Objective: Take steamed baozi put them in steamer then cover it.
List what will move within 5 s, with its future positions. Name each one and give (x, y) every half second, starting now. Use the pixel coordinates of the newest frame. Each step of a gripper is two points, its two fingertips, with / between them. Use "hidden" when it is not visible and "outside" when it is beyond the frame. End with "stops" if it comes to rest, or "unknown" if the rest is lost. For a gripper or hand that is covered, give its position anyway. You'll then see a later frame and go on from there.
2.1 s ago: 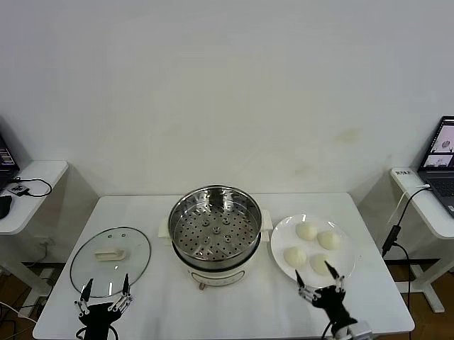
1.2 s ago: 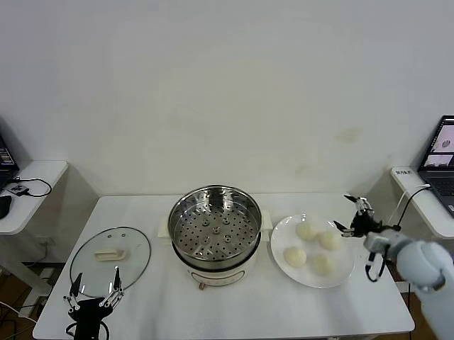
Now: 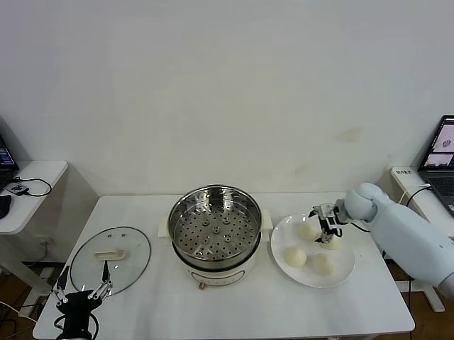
white baozi: (307, 231) (307, 231) (307, 231) (308, 217) (278, 202) (239, 187) (223, 194) (214, 205) stops
robot's left gripper: (66, 267)/(104, 261) (62, 266)/(100, 261) (61, 265)/(99, 259) (61, 262)/(100, 256) (64, 257)/(102, 251) (59, 256)/(98, 250) (58, 256)/(96, 250) (56, 254)/(95, 248) (57, 254)/(95, 248) (57, 251)/(96, 245) (59, 248)/(98, 244)
robot's right gripper: (310, 219)/(315, 242) (309, 223)/(314, 244) (309, 225)/(313, 240) (309, 214)/(313, 229) (294, 177)/(298, 194) (238, 172)/(246, 189) (214, 197)/(227, 209) (209, 201)/(224, 210) (206, 196)/(228, 208) (236, 181)/(253, 203) (295, 198)/(306, 226)

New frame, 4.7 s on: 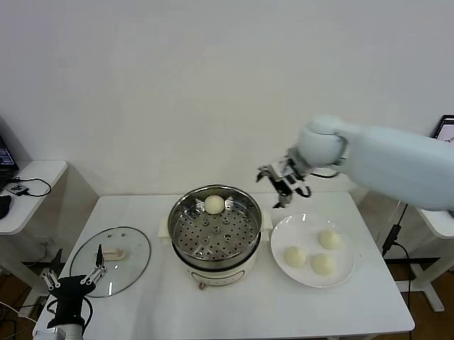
white baozi: (295, 256) (295, 256) (295, 256) (295, 256) (297, 246) (299, 229) (292, 210) (248, 191) (209, 209) (191, 222) (191, 222)
robot's left gripper: (59, 250)/(98, 245) (58, 249)/(96, 245) (53, 253)/(92, 248) (50, 255)/(89, 249) (51, 255)/(90, 249) (50, 254)/(89, 248) (54, 249)/(92, 244) stops
robot's right gripper: (261, 185)/(275, 210) (304, 211)/(314, 238) (308, 235)/(318, 260) (296, 242)/(305, 267) (290, 248)/(298, 268) (294, 241)/(299, 257) (294, 199)/(299, 217) (242, 184)/(247, 203) (208, 203)/(211, 221) (193, 215)/(195, 232) (194, 205)/(197, 231)

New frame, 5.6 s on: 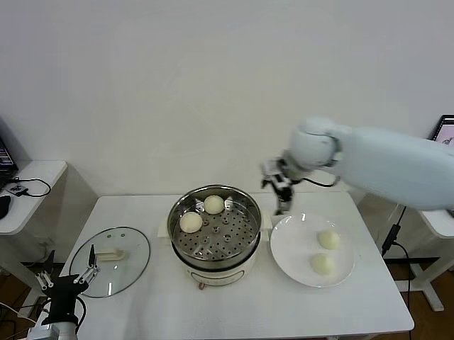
white baozi: (323, 264) (323, 264) (323, 264) (323, 264) (322, 263) (314, 250) (286, 205) (251, 190) (218, 219) (208, 237) (206, 241)
robot's right gripper: (264, 191)/(274, 217) (320, 221)/(332, 248) (328, 248)/(339, 274) (325, 251)/(334, 276) (320, 254)/(326, 276) (319, 248)/(325, 267) (303, 195)/(307, 214) (245, 176)/(253, 196) (211, 216)/(226, 232) (201, 235)/(219, 246) (196, 232)/(221, 244)

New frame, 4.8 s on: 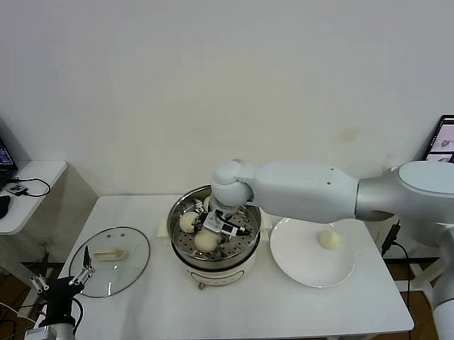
white baozi: (329, 239) (329, 239) (329, 239) (329, 239) (329, 239) (329, 239) (329, 238) (330, 228) (309, 198) (265, 192) (236, 209)
robot's left gripper: (46, 254)/(84, 246) (42, 253)/(81, 246) (46, 249)/(85, 243) (46, 250)/(85, 245) (42, 253)/(81, 247) (40, 254)/(80, 248) (40, 255)/(80, 249) (41, 254)/(81, 248) (43, 249)/(82, 244) (42, 248)/(82, 242) (38, 248)/(78, 241)
robot's right gripper: (198, 237)/(219, 247) (208, 212)/(233, 228) (275, 194)/(290, 219) (326, 212)/(334, 239) (339, 224)/(345, 248) (330, 229)/(335, 252) (329, 233)/(333, 250) (333, 228)/(336, 242) (316, 195)/(320, 210) (264, 180)/(268, 197) (236, 203)/(238, 220)

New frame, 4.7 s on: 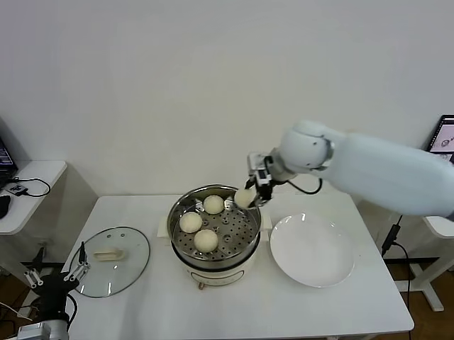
white baozi: (245, 198) (230, 216) (228, 220) stops
robot's left gripper: (40, 248)/(80, 242) (39, 248)/(79, 241) (39, 248)/(78, 242) (38, 249)/(78, 243) (43, 247)/(82, 242) (54, 240)/(88, 248) (89, 250)/(100, 268) (96, 240)/(101, 258) (101, 234)/(104, 251) (105, 227)/(108, 245) (105, 228)/(107, 242)
robot's right gripper: (249, 190)/(252, 207) (232, 209)/(234, 225) (230, 210)/(232, 230) (236, 190)/(235, 218) (266, 163)/(250, 189) (325, 188)/(298, 202) (371, 226)/(340, 232) (380, 241)/(348, 246) (382, 249)/(349, 254) (379, 253)/(347, 258) (376, 255)/(344, 261)

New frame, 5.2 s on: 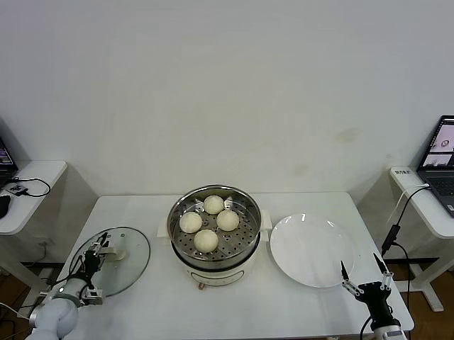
glass lid with cream handle: (111, 262) (107, 246) (104, 230) (119, 221) (161, 220) (198, 219) (207, 220) (215, 221) stops
robot's left gripper: (105, 231)/(107, 241) (100, 231)/(101, 233) (77, 209)/(78, 210) (105, 187)/(107, 189) (156, 188)/(157, 190) (196, 189)/(196, 191) (213, 187)/(214, 189) (215, 191)/(215, 193) (212, 193)/(212, 195) (211, 191)/(212, 200) (200, 192)/(209, 214)
robot's right gripper: (376, 255)/(344, 261) (372, 256)/(341, 262) (367, 258)/(336, 264) (365, 258)/(334, 265) (353, 258)/(323, 265) (346, 262)/(317, 269) (341, 264)/(312, 272) (341, 265)/(312, 273) (339, 265)/(310, 274) stops

